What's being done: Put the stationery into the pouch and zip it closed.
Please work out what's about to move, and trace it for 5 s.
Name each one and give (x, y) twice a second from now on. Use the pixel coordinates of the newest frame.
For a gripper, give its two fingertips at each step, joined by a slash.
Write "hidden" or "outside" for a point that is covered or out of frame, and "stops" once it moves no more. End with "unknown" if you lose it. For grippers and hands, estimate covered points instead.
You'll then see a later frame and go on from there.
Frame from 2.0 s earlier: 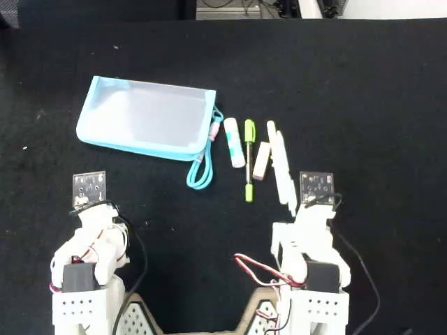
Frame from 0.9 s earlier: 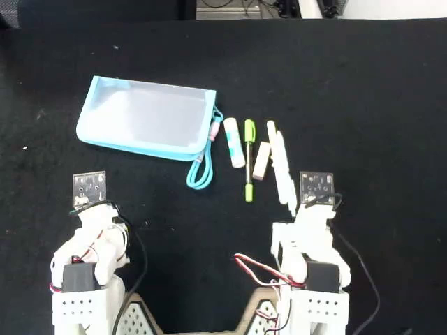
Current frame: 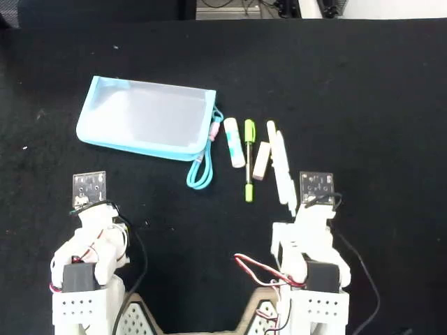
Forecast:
left gripper: (102, 211)/(108, 210) (102, 211)/(108, 210) (98, 205)/(103, 204) (88, 183)/(93, 182) (79, 147)/(84, 147) (74, 147)/(105, 140) (91, 161)/(114, 151) (92, 162)/(122, 152) (93, 164)/(124, 155) stops
right gripper: (302, 209)/(308, 210) (302, 209)/(308, 210) (302, 209)/(308, 210) (302, 203)/(307, 203) (300, 186)/(306, 186) (320, 158)/(325, 158) (342, 161)/(370, 153) (235, 136)/(265, 131) (222, 130)/(250, 122) (214, 128)/(237, 122) (210, 133)/(227, 129)

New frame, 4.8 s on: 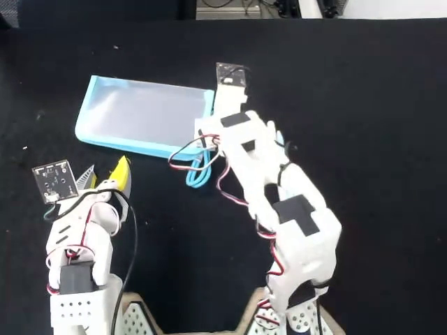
translucent blue zipper pouch: (147, 119) (143, 120) (140, 120) (138, 121) (140, 123) (143, 126) (143, 126) (144, 127) (143, 126) (143, 126) (149, 133)
left gripper: (94, 165)/(124, 156) (94, 165)/(124, 156) (94, 165)/(124, 156) (94, 165)/(124, 156) (94, 165)/(124, 156) (94, 165)/(124, 156) (94, 165)/(124, 156) (101, 166)/(130, 156) (96, 164)/(125, 154) (75, 164)/(104, 151) (71, 157)/(102, 145)
right gripper: (212, 130)/(230, 126) (206, 137)/(222, 133) (201, 145)/(213, 141) (200, 153)/(208, 149) (212, 164)/(220, 159) (217, 177)/(229, 169) (212, 168)/(236, 154) (215, 166)/(229, 157) (211, 147)/(219, 140) (200, 123)/(207, 116) (191, 121)/(198, 114)

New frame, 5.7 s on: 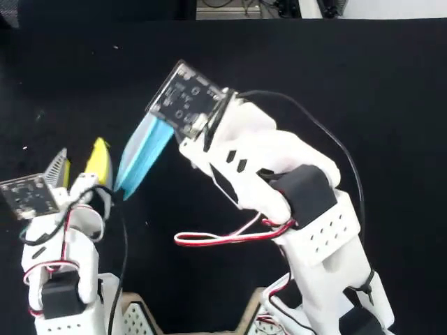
translucent blue zipper pouch: (157, 142) (162, 158) (167, 174) (170, 187) (170, 188) (170, 188) (168, 187) (165, 184) stops
left gripper: (66, 148)/(99, 137) (55, 146)/(93, 137) (44, 144)/(88, 136) (40, 142)/(88, 137) (62, 137)/(111, 142) (78, 136)/(125, 149) (87, 139)/(129, 156) (102, 137)/(131, 146) (88, 135)/(98, 136) (89, 130)/(107, 135) (89, 124)/(116, 134)
right gripper: (180, 119)/(186, 112) (173, 130)/(180, 123) (167, 141)/(174, 134) (162, 151)/(170, 144) (167, 154)/(174, 147) (168, 156)/(176, 148) (166, 156)/(173, 149) stops

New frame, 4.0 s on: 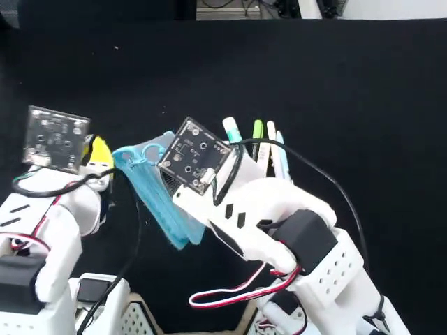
translucent blue zipper pouch: (166, 185) (166, 185) (166, 184) (166, 184) (166, 184) (166, 184) (167, 185) (167, 187) (168, 183) (170, 176) (171, 170)
left gripper: (88, 135)/(98, 136) (89, 130)/(107, 135) (89, 124)/(116, 134) (91, 123)/(122, 135) (96, 125)/(125, 138) (101, 128)/(128, 141) (126, 143)/(136, 149) (122, 156)/(129, 159) (121, 157)/(128, 160) (123, 156)/(130, 158) (124, 155)/(132, 157)
right gripper: (166, 156)/(174, 149) (165, 158)/(173, 150) (164, 159)/(172, 151) (163, 160)/(171, 152) (163, 160)/(171, 152) (163, 160)/(171, 152) (163, 161)/(171, 154) (176, 175)/(184, 165) (186, 170)/(193, 159) (194, 159)/(201, 148) (202, 147)/(209, 138)

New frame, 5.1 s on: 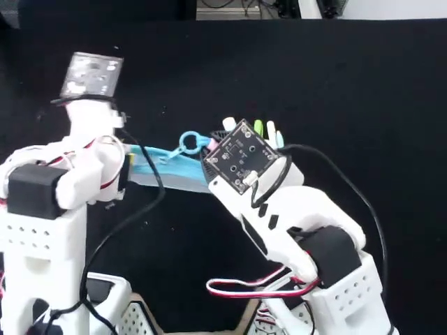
translucent blue zipper pouch: (172, 168) (152, 151) (133, 135) (131, 135) (132, 130) (135, 125) (138, 123) (141, 140) (130, 141) (119, 141) (110, 140)
left gripper: (124, 155)/(132, 156) (106, 148)/(114, 150) (88, 142)/(96, 144) (85, 142)/(93, 144) (85, 136)/(93, 138) (88, 131)/(95, 131) (89, 126)/(97, 127) (94, 143)/(102, 144) (81, 151)/(89, 150) (71, 155)/(79, 153) (63, 156)/(71, 154)
right gripper: (203, 145)/(210, 135) (205, 130)/(212, 122) (206, 116)/(213, 109) (210, 123)/(217, 114) (212, 127)/(231, 111) (235, 127)/(263, 112) (268, 128)/(299, 120) (267, 130)/(296, 124) (249, 139)/(276, 132) (244, 141)/(269, 135) (246, 142)/(268, 137)

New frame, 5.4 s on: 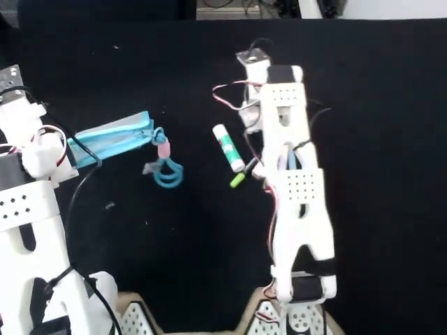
white and green glue stick: (229, 148) (229, 148) (229, 148) hidden hidden (288, 133) hidden (329, 207) (328, 206) stops
right gripper: (264, 145)/(281, 141) (269, 145)/(286, 141) (243, 144)/(264, 136) (229, 150)/(246, 141) (236, 146)/(251, 138) (282, 140)/(298, 135) (318, 188)/(332, 186) (321, 204)/(336, 201) (320, 201)/(335, 197) (319, 200)/(335, 196) (319, 197)/(335, 193)

